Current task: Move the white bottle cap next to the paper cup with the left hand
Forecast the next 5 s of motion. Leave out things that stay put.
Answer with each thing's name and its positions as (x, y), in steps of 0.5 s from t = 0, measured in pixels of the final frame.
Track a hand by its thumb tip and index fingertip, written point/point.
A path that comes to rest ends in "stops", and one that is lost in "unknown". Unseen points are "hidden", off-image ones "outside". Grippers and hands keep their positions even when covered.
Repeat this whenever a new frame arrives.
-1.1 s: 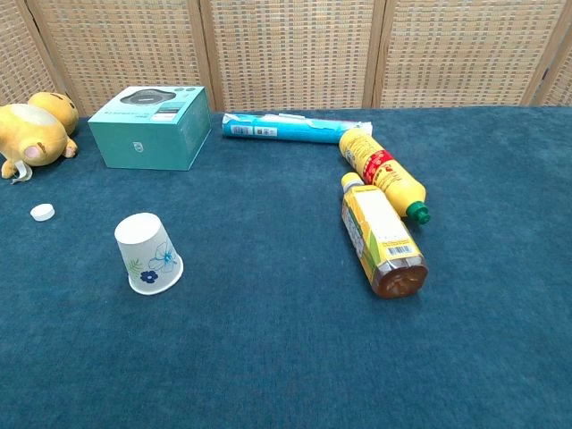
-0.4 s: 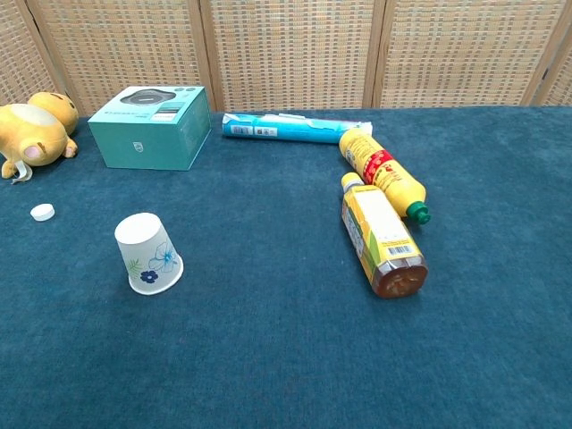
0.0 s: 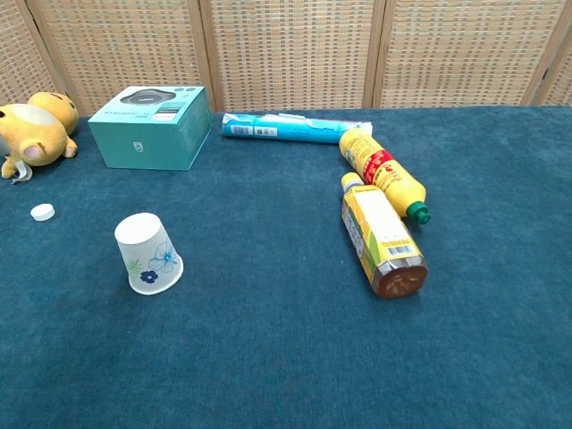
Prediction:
white bottle cap: (42, 213) (42, 213) (42, 213) (42, 212) (46, 205) (57, 202) (78, 228) (103, 262) (113, 264) (113, 269) (113, 269)
left robot hand: outside (34, 212)/(48, 191) (31, 219)/(45, 199) (35, 218)/(46, 202) (42, 213)/(51, 197) (51, 210)/(64, 193) (71, 236)/(87, 219) (95, 271)/(112, 253) (106, 272)/(122, 254) (91, 280)/(142, 204) outside

